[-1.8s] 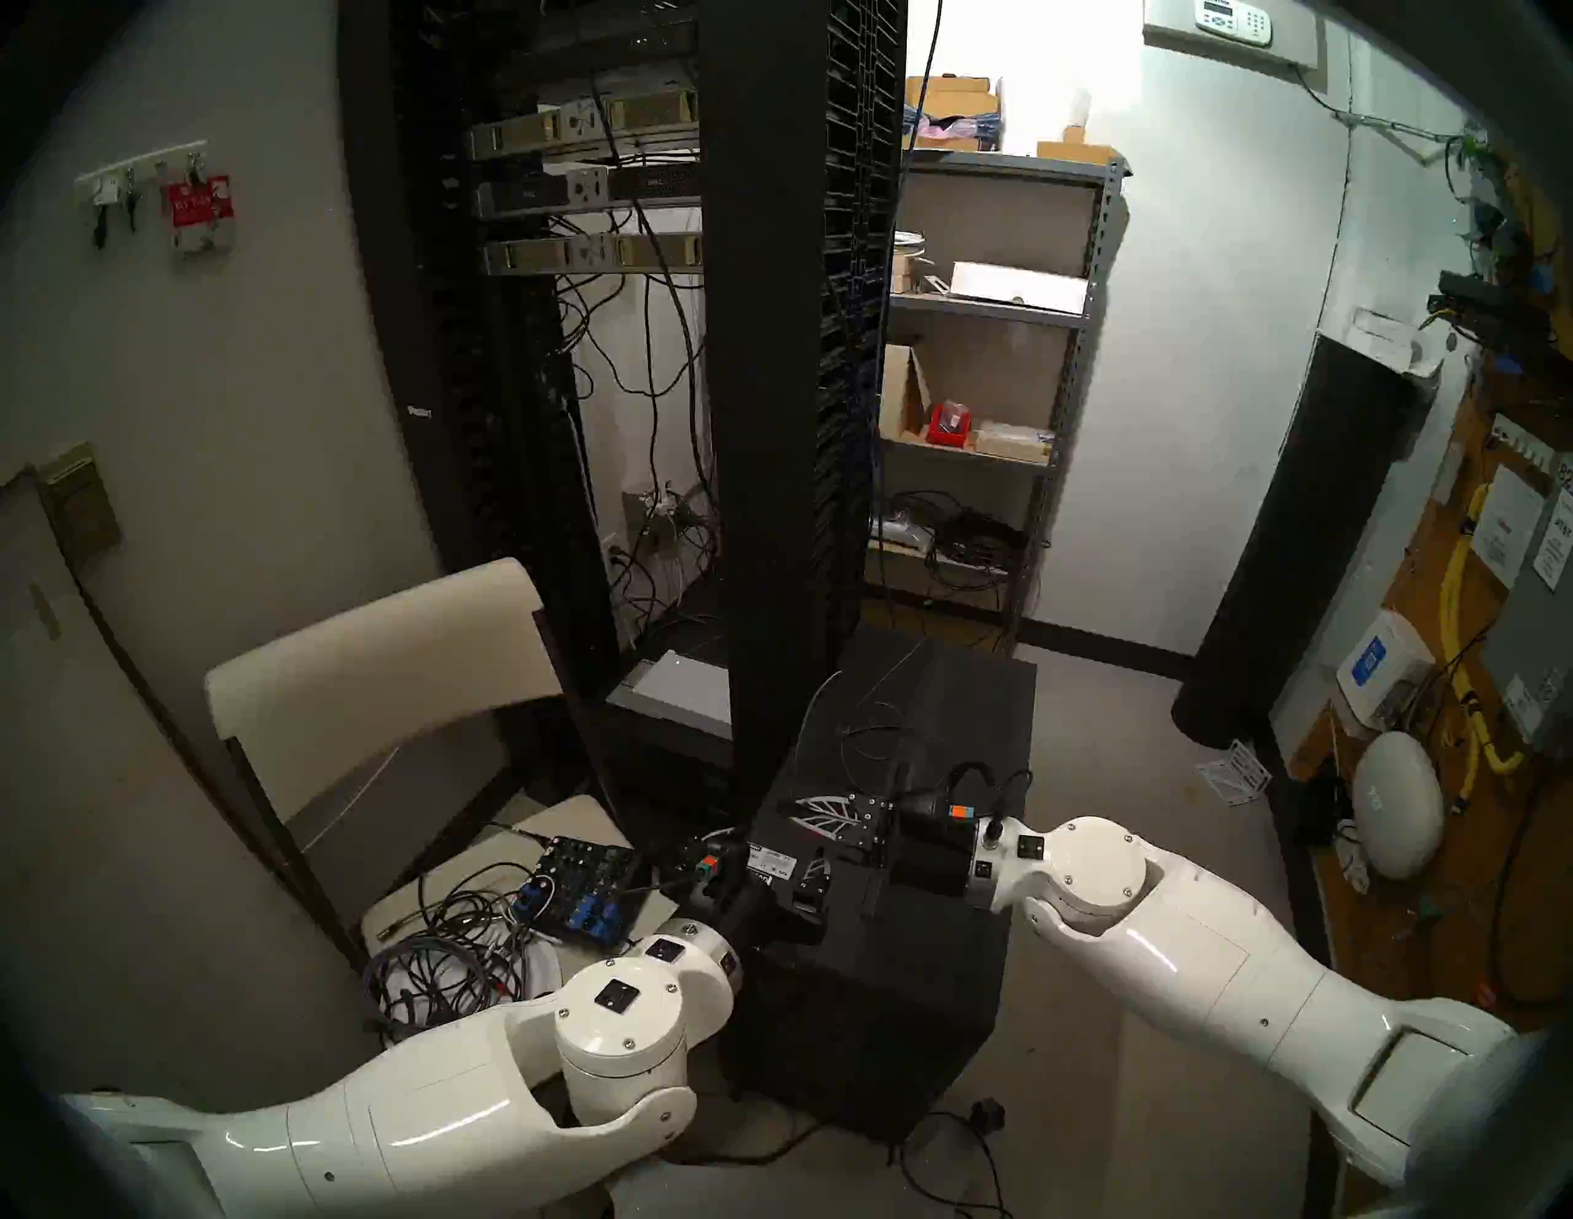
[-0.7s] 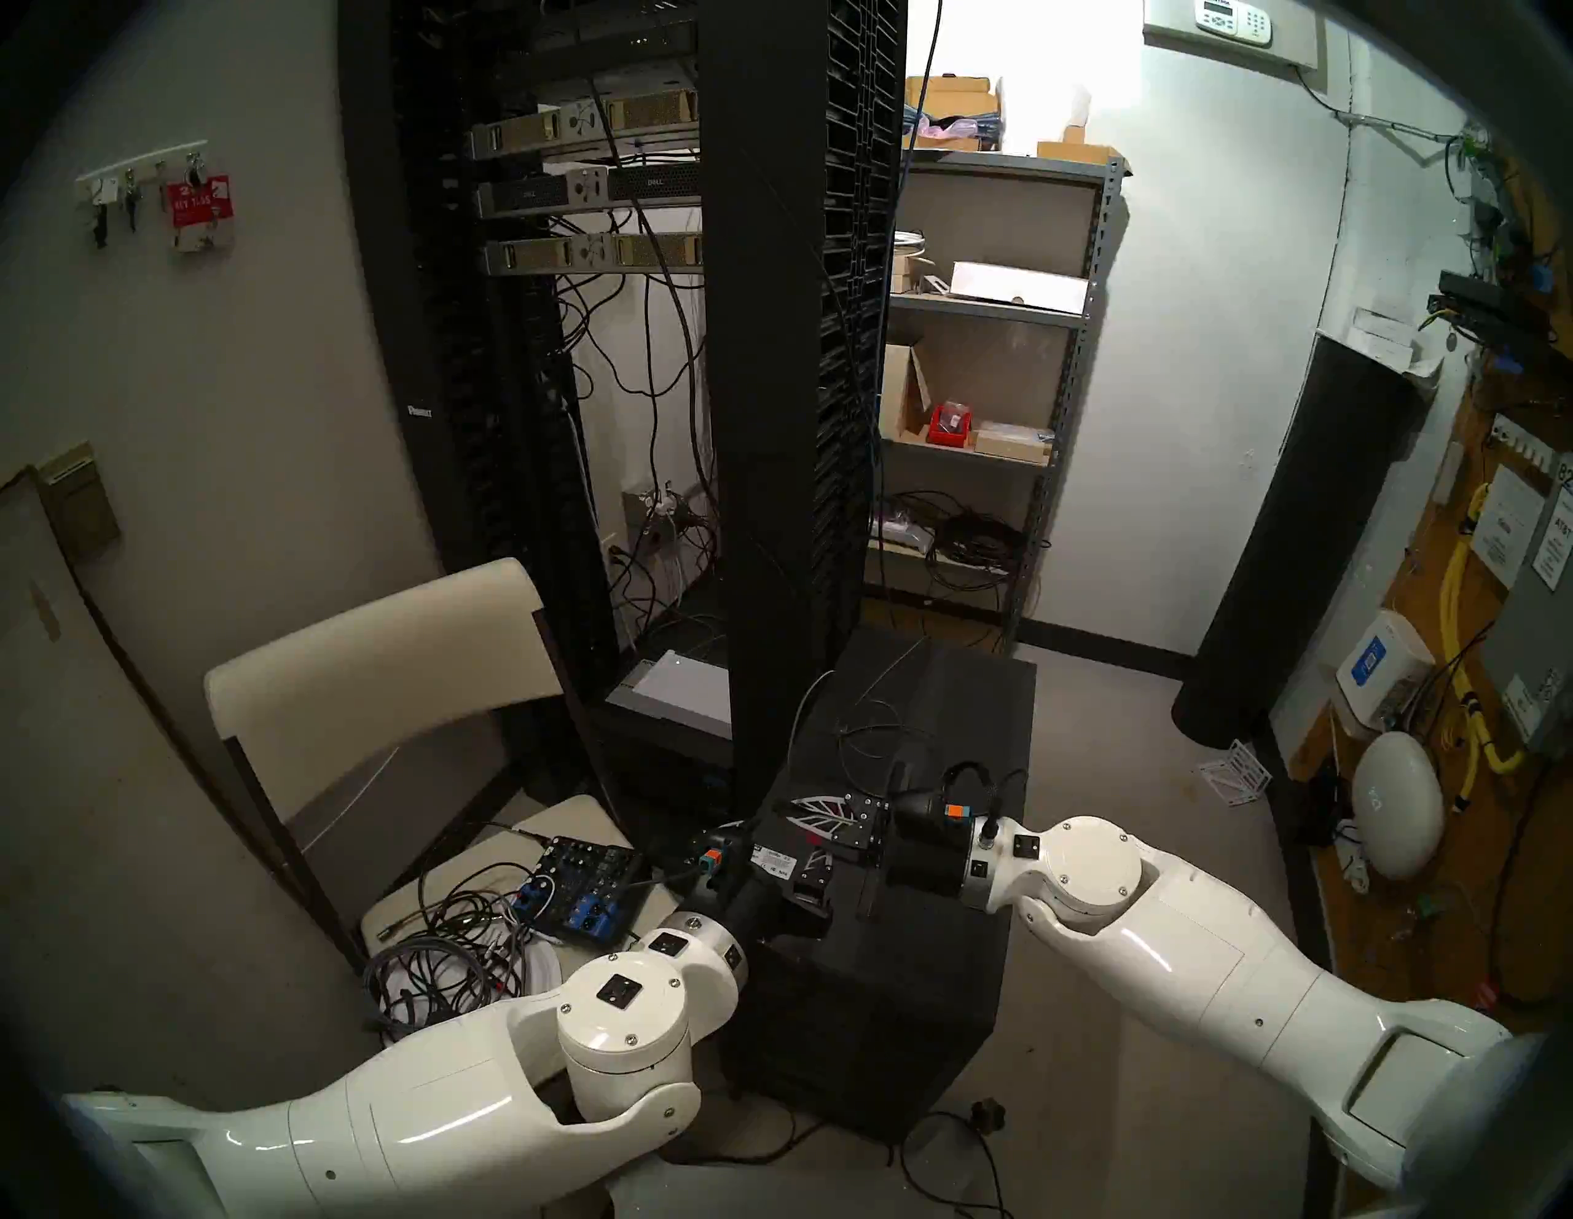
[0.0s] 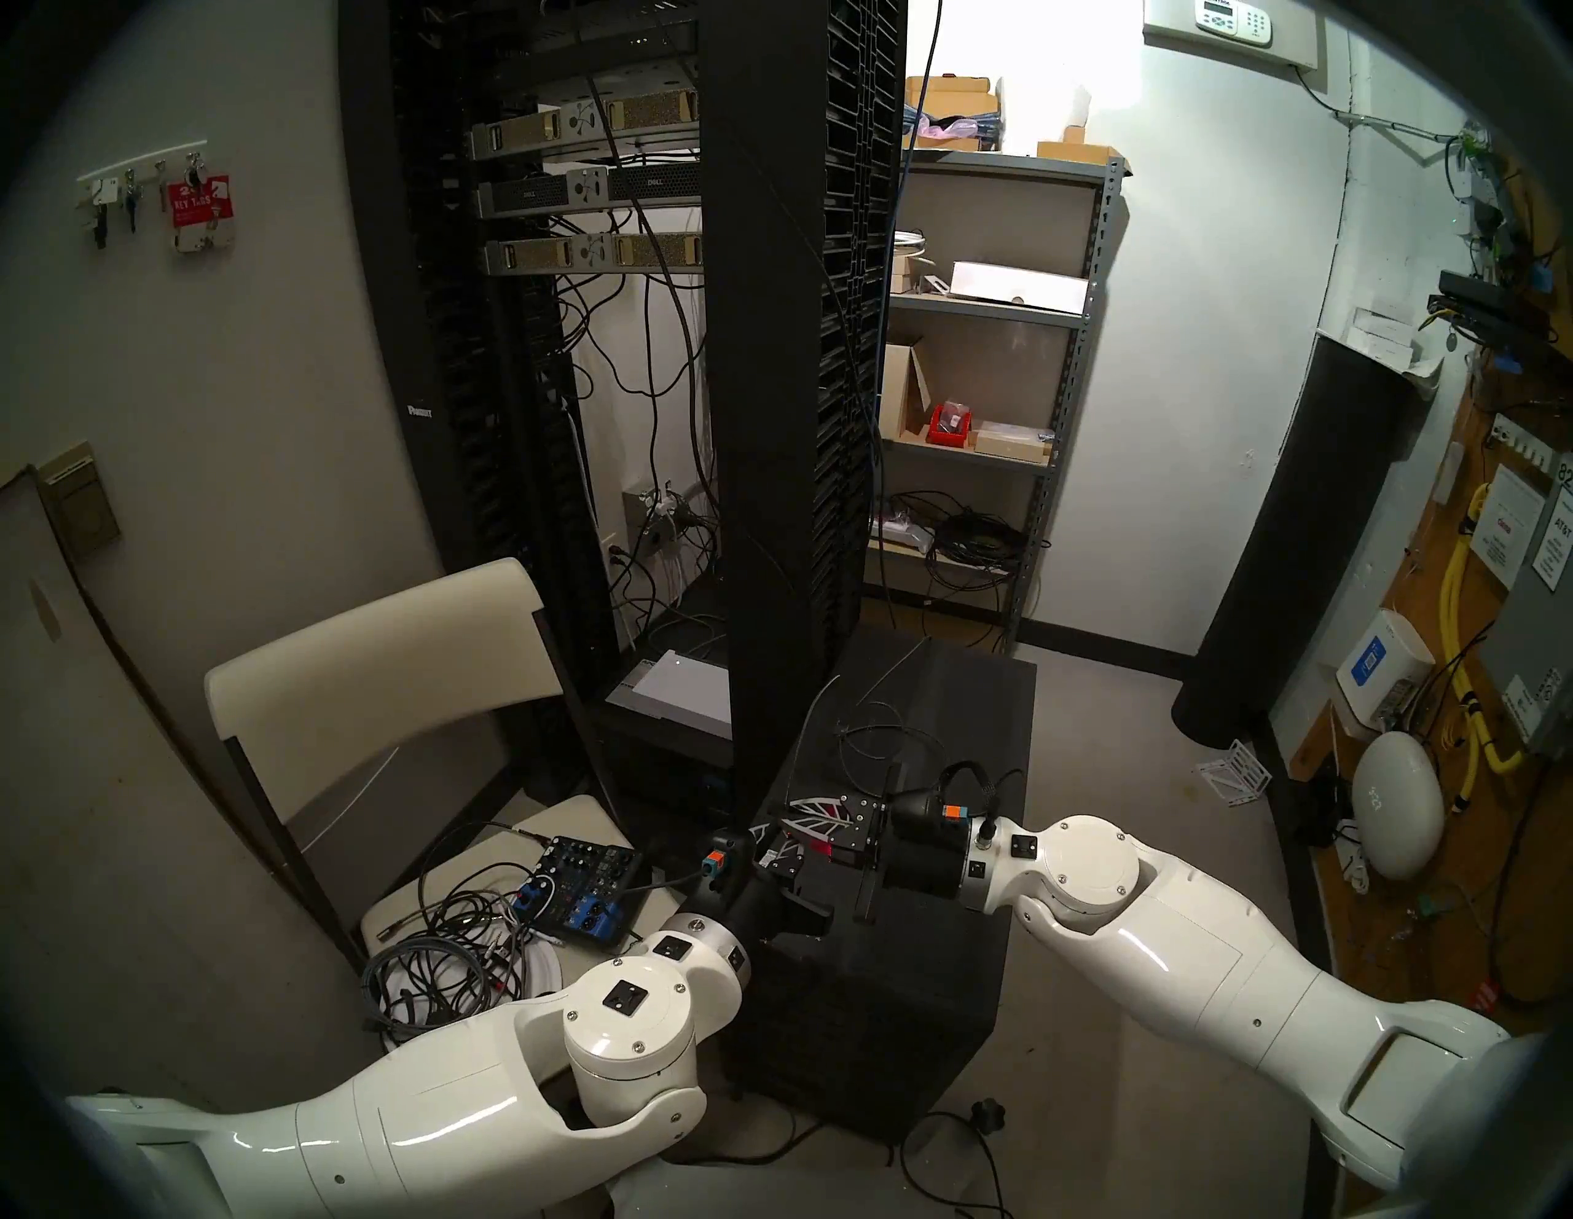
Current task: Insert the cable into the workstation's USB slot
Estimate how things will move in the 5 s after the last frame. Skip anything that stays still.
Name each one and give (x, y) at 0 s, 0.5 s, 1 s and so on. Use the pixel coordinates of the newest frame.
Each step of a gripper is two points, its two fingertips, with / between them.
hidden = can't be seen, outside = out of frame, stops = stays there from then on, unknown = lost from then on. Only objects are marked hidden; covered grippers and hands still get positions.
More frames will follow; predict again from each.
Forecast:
robot's left gripper: (764, 817)/(814, 830) (781, 825)/(791, 828) (784, 831)/(790, 832) (784, 827)/(790, 829) (783, 829)/(788, 831) (782, 830)/(787, 832) (786, 832)/(790, 833) stops
robot's right gripper: (776, 809)/(775, 812) (777, 806)/(776, 809) (785, 816)/(785, 818) (794, 813)/(789, 834) (790, 812)/(784, 837) (792, 811)/(786, 835) (788, 809)/(782, 834) (785, 811)/(781, 829) (794, 801)/(787, 833) (802, 784)/(786, 853) (794, 789)/(782, 840)

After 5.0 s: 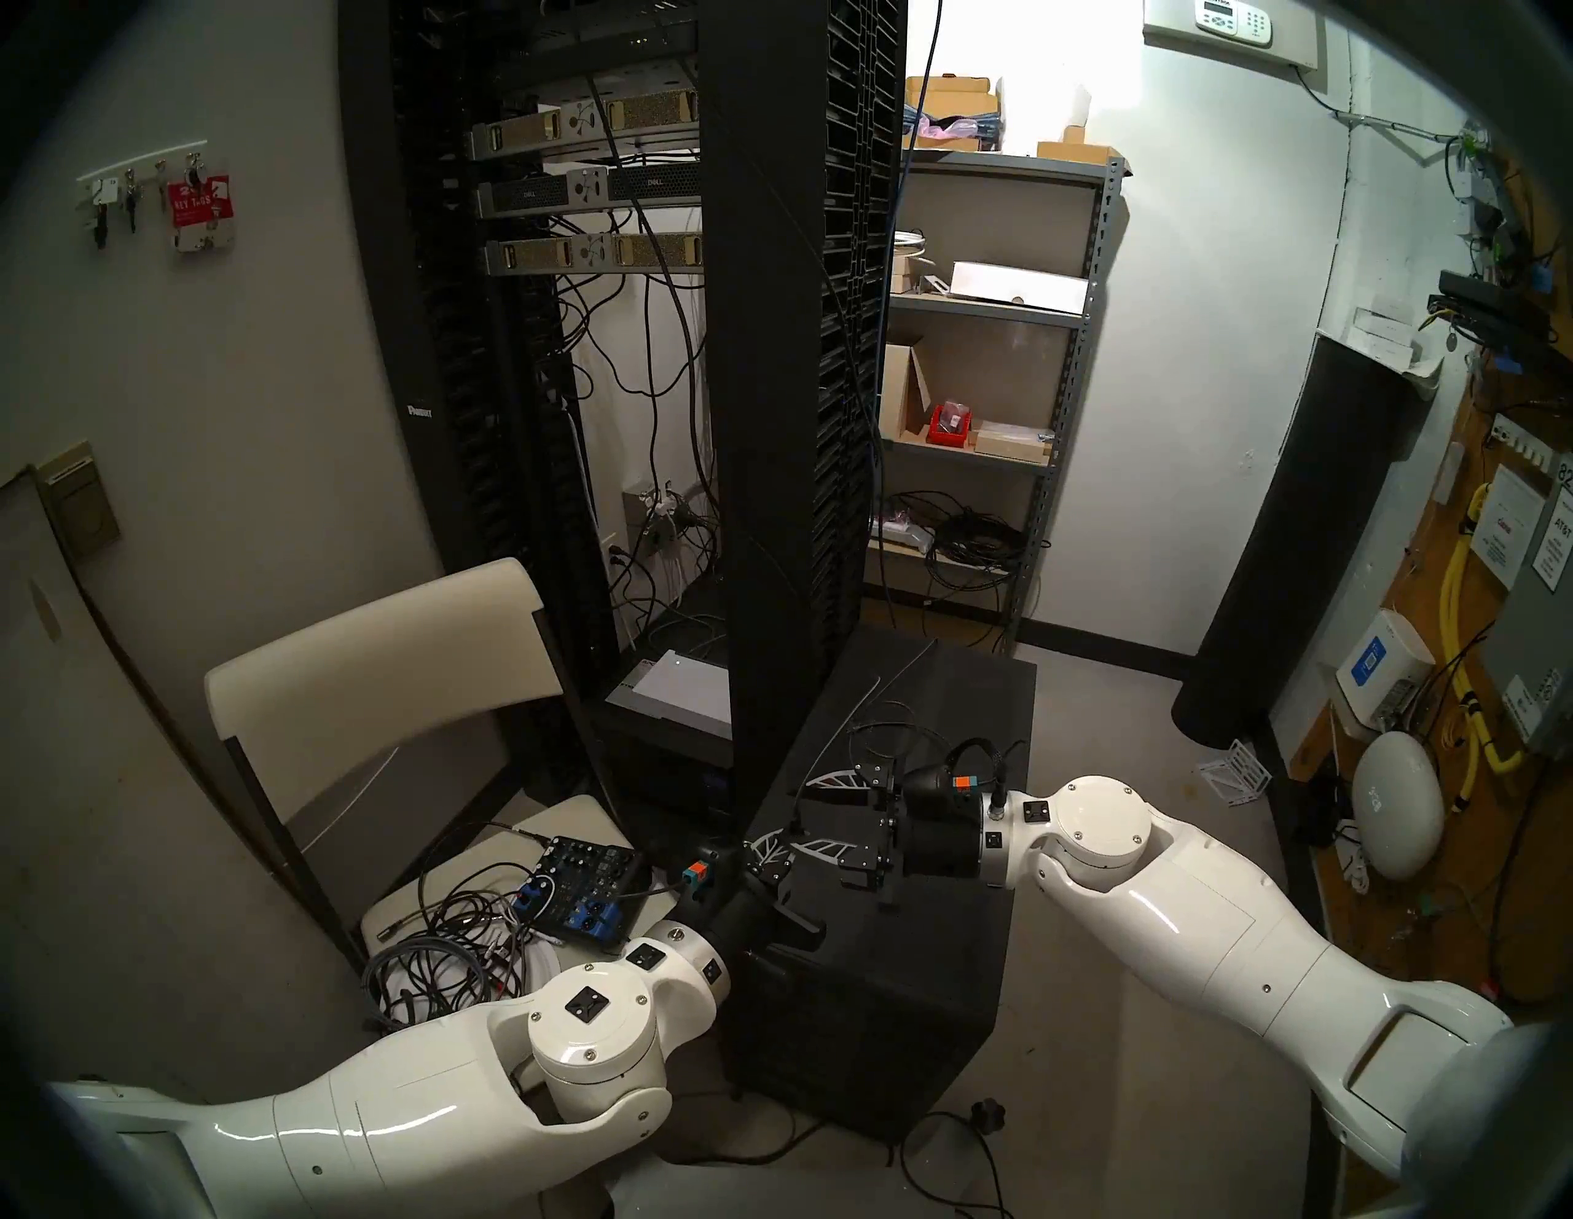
thin black USB cable: (868, 740) (868, 741) (868, 742) (870, 746) (874, 753) (878, 763) stops
robot's left gripper: (796, 828)/(799, 829) (802, 829)/(804, 830) (799, 836)/(805, 838) (769, 873)/(835, 918) (676, 865)/(742, 909) (651, 842)/(723, 882) (655, 830)/(728, 869) stops
robot's right gripper: (794, 789)/(782, 840) (786, 792)/(776, 834) (779, 818)/(778, 820) (786, 830)/(785, 833) (790, 839)/(789, 842) (804, 877)/(803, 880) (810, 897)/(810, 899) (805, 907)/(805, 909) (797, 899)/(796, 901) stops

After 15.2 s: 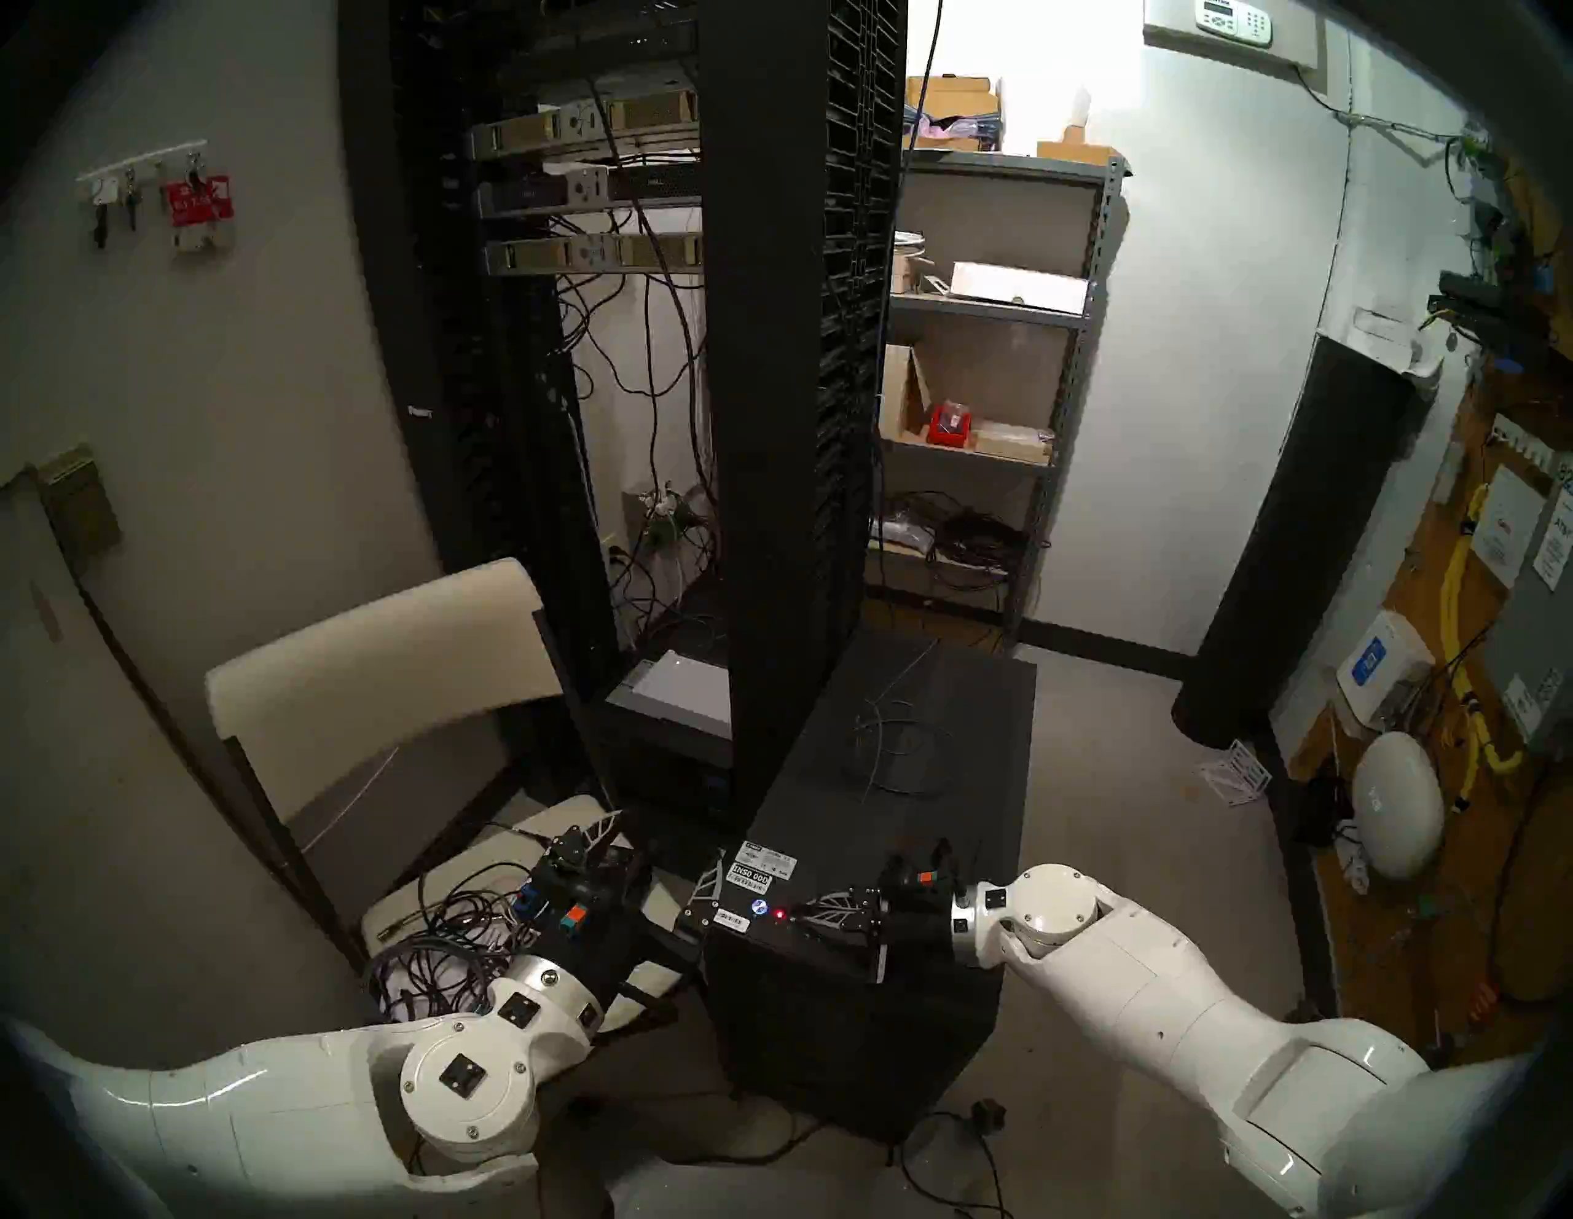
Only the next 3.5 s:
robot's right gripper: (799, 909)/(798, 912) (808, 907)/(802, 926) (827, 873)/(810, 930) (870, 872)/(850, 929) (915, 867)/(892, 924) (950, 856)/(924, 913) (962, 846)/(932, 901) (963, 843)/(934, 898)

